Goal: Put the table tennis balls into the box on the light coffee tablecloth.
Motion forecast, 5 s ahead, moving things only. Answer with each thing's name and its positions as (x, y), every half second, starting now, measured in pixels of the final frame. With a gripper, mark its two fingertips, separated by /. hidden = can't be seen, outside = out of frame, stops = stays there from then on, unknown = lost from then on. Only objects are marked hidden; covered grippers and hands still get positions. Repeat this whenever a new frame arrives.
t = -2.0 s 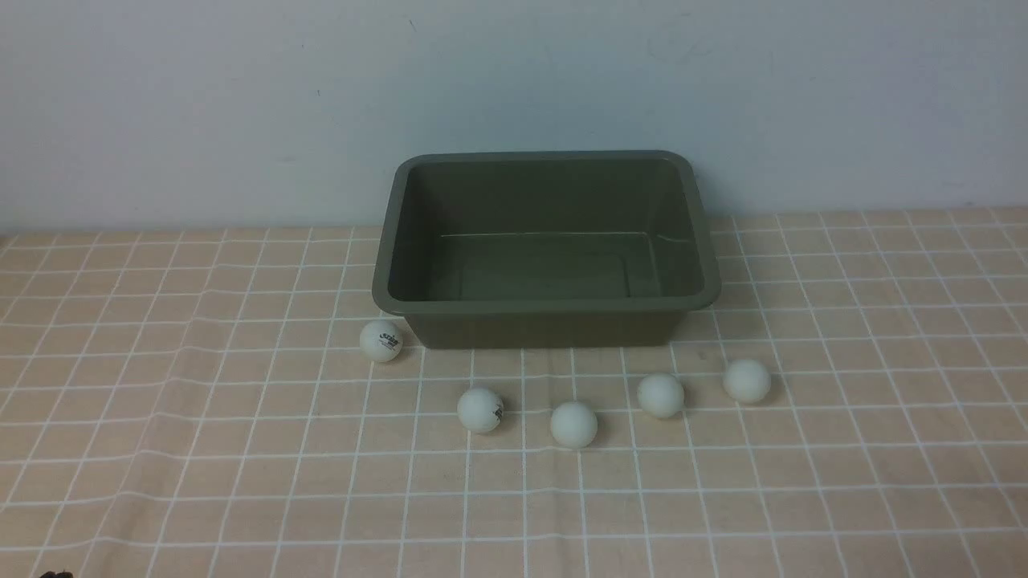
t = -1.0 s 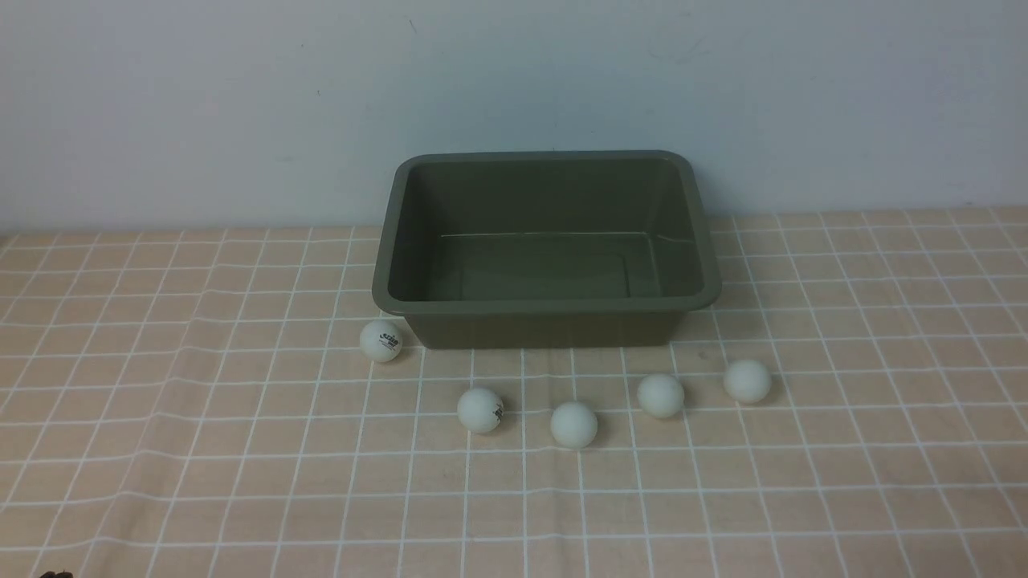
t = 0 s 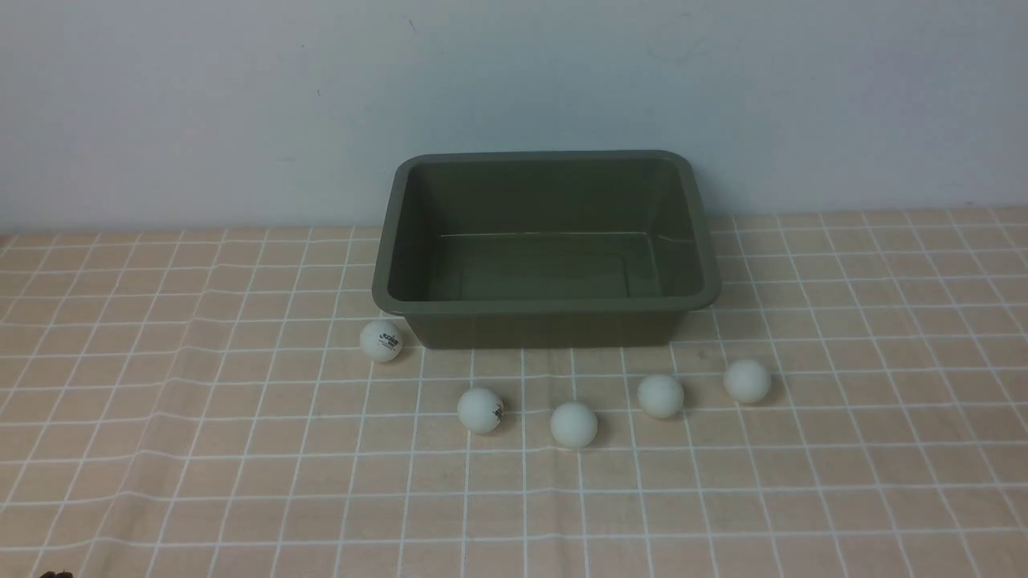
robot's left gripper: outside outside outside (62, 535)/(62, 535) (46, 508)/(47, 507) (7, 488)/(34, 479) outside/(9, 460) outside outside/(44, 419) (17, 370)/(78, 392) (19, 369)/(79, 391)
robot's right gripper: outside outside outside outside outside outside outside outside (939, 365)/(963, 339) (842, 304)/(881, 266) (773, 305)/(809, 281)

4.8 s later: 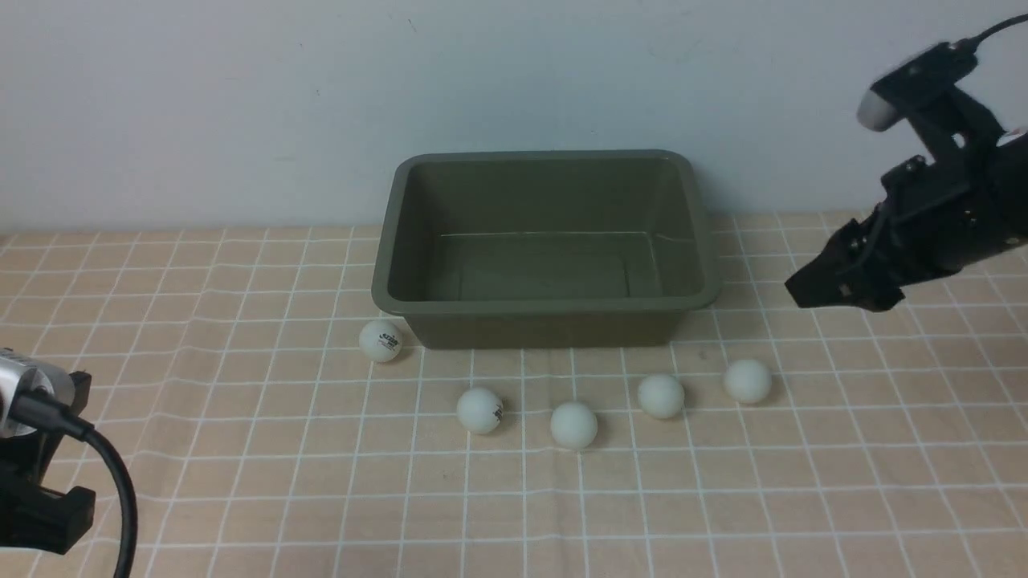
white table tennis ball: (748, 380) (748, 380) (749, 366) (750, 296) (751, 225) (717, 194) (631, 220) (545, 246) (485, 241) (472, 230) (491, 232)
robot's left gripper: (19, 368)/(79, 390) (20, 381)/(80, 402) (21, 391)/(81, 412) (21, 391)/(81, 412) (21, 391)/(81, 412) (21, 391)/(81, 412) (22, 400)/(81, 421) stops
robot's right gripper: (795, 290)/(830, 262) (727, 357)/(760, 333) (732, 374)/(763, 351) (724, 388)/(754, 367) (752, 331)/(781, 309) (658, 198)/(688, 185) (642, 234)/(676, 217) (759, 92)/(803, 57) (783, 207)/(829, 179) (681, 374)/(726, 350) (639, 390)/(686, 376)

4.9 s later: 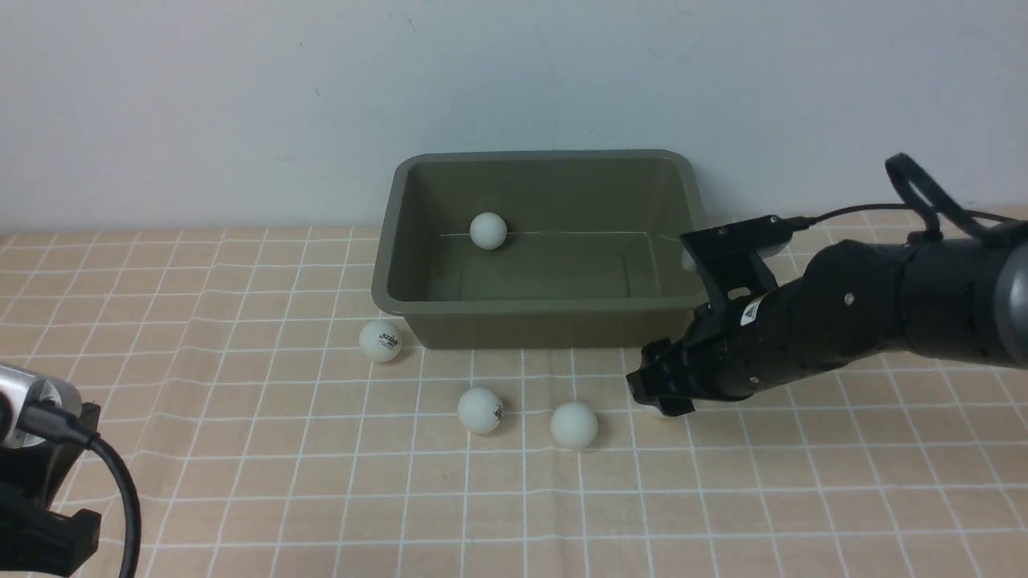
white table tennis ball: (488, 231) (510, 235) (526, 238) (531, 238) (535, 238) (531, 237) (527, 236) (522, 236) (514, 237) stops
white table tennis ball: (660, 395) hidden hidden hidden hidden hidden hidden (563, 247) (558, 259) (553, 271) (544, 279)
robot's right gripper: (642, 392)/(689, 377) (634, 392)/(681, 379) (638, 401)/(675, 390) (670, 331)/(708, 309) (624, 216)/(660, 200) (624, 186)/(668, 164) (765, 67)/(823, 36) (682, 323)/(726, 297) (599, 390)/(640, 363) (559, 431)/(612, 391) (531, 435)/(584, 397)

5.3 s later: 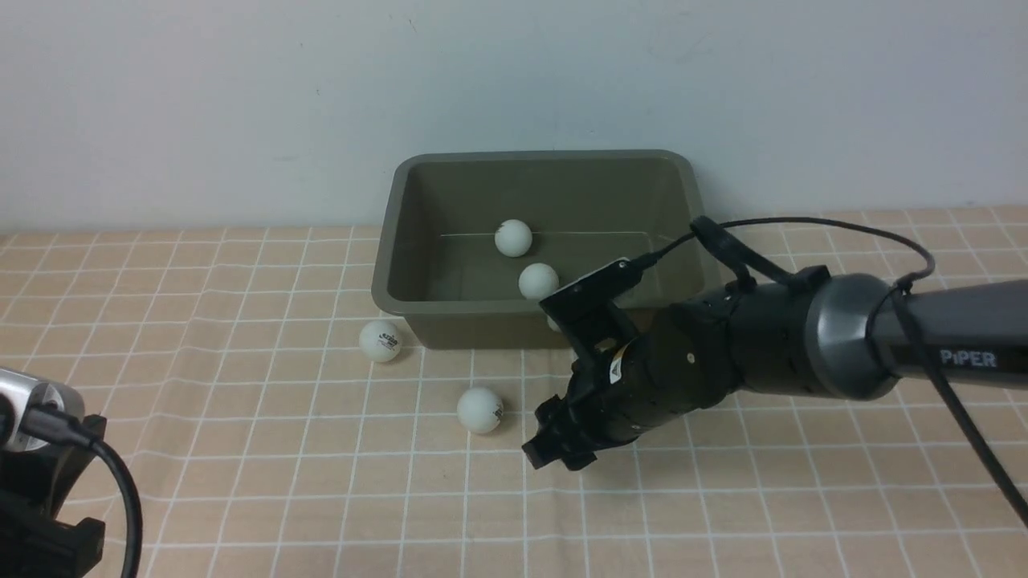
robot's left gripper: (34, 415)/(92, 435) (34, 415)/(92, 435) (34, 415)/(92, 435) (34, 415)/(92, 435) (34, 415)/(92, 434) (35, 415)/(93, 434) (40, 416)/(98, 434) (44, 407)/(102, 424) (55, 402)/(112, 417) (228, 337)/(269, 356) (361, 342)/(400, 359)
robot's right gripper: (543, 444)/(582, 418) (643, 362)/(679, 333) (611, 240)/(651, 212) (621, 209)/(659, 190) (612, 197)/(654, 175) (739, 43)/(793, 23) outside outside outside outside outside

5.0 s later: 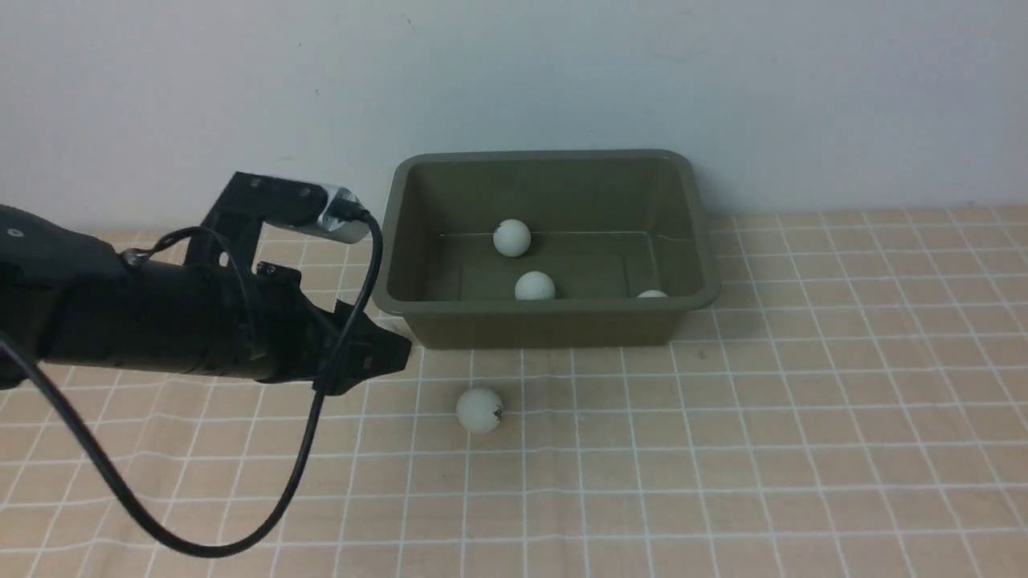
white table tennis ball: (535, 291) (535, 291) (535, 291) (535, 291) (535, 291) (535, 291) (488, 301) (443, 314) hidden hidden hidden
white table tennis ball with logo: (480, 409) (480, 409) hidden hidden (585, 315) (520, 245) (553, 239) (624, 239) (638, 229) stops
robot's left gripper: (365, 344)/(404, 361) (461, 394)/(499, 418) (476, 381)/(515, 402) (472, 407)/(505, 427) (579, 329)/(606, 355) (507, 223)/(535, 248) (478, 199)/(525, 230) (393, 58)/(461, 85) (525, 212)/(569, 254) (275, 291)/(329, 330) (281, 279)/(325, 305)

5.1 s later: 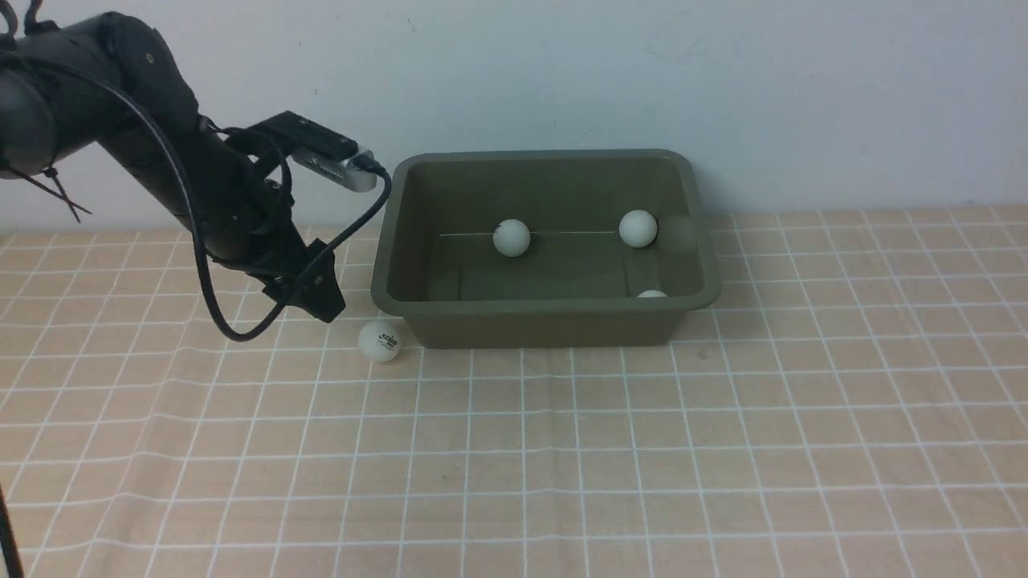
white table tennis ball: hidden (487, 313) (500, 311) (496, 311) (493, 311) (493, 311) (502, 312) (546, 313) (603, 313) (610, 312) (593, 310)
white table tennis ball with logo: (381, 340) (381, 340) (381, 340) hidden hidden hidden (444, 232) (450, 277) (456, 257) hidden hidden
robot's left gripper: (289, 284)/(329, 313) (347, 300)/(371, 335) (370, 308)/(392, 347) (376, 320)/(393, 354) (372, 326)/(384, 349) (319, 228)/(338, 250) (445, 207)/(461, 230) (404, 165)/(437, 203) outside/(332, 22) outside/(338, 40) outside/(358, 36)

